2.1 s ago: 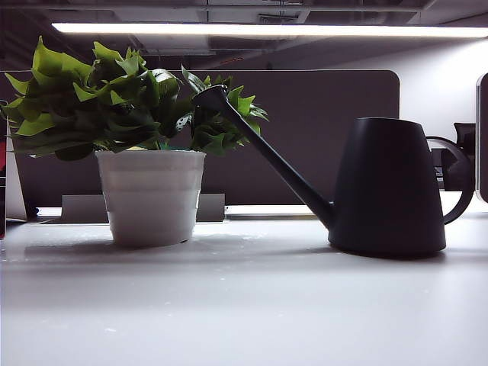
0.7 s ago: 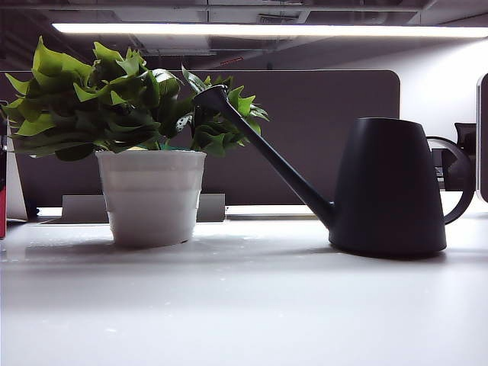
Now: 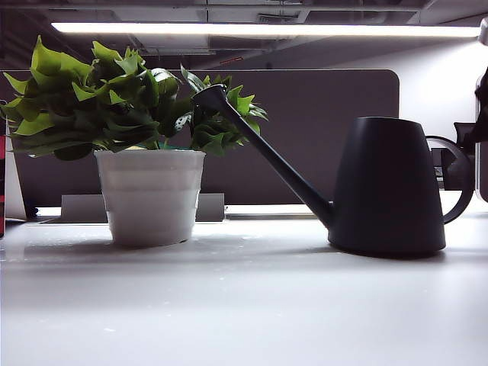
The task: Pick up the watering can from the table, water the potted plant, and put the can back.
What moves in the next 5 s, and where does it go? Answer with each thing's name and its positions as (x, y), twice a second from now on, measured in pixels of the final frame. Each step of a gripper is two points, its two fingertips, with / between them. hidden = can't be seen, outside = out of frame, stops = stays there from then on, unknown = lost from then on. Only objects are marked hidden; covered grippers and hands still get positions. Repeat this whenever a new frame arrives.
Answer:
black watering can: (372, 183) (372, 183) (377, 182) (386, 173) (360, 75) (346, 39) (356, 57) (358, 79) (349, 72) (346, 69) (344, 68)
robot's left gripper: outside outside outside outside outside (92, 1)/(92, 1) (105, 22)/(105, 22) (103, 26)/(103, 26) (97, 34)/(97, 34) (89, 25)/(89, 25) outside
robot's right gripper: (471, 133)/outside (453, 175)/outside (445, 182)/(485, 168) (454, 158)/(459, 156) (436, 38)/(440, 37) outside (394, 13)/(396, 10) (394, 11)/(396, 8) outside outside outside

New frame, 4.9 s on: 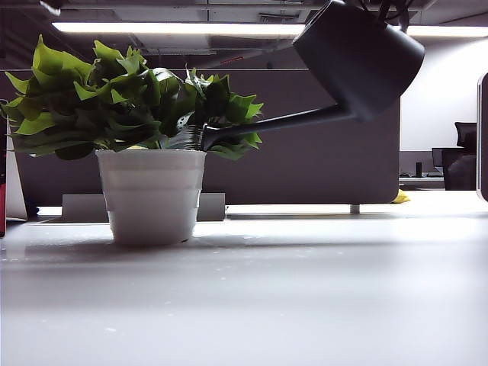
black watering can: (345, 68) (343, 66) (335, 61) (320, 39) (305, 9) hidden hidden (373, 54) (376, 123) (370, 159) (366, 174)
robot's left gripper: outside outside (55, 0)/(55, 0) outside outside outside outside outside outside outside outside
robot's right gripper: outside outside outside (371, 7)/(374, 5) outside outside outside (463, 36)/(468, 36) (455, 116)/(460, 115) (444, 163)/(448, 163) (437, 171)/(441, 171)

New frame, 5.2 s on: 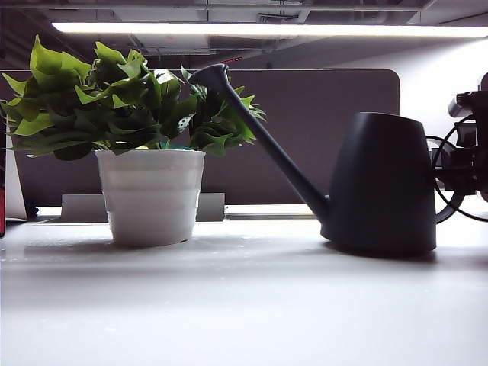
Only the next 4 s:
robot's right gripper: (436, 172)/(442, 172) (418, 161)/(457, 161) (451, 141)/outside outside outside outside outside outside outside

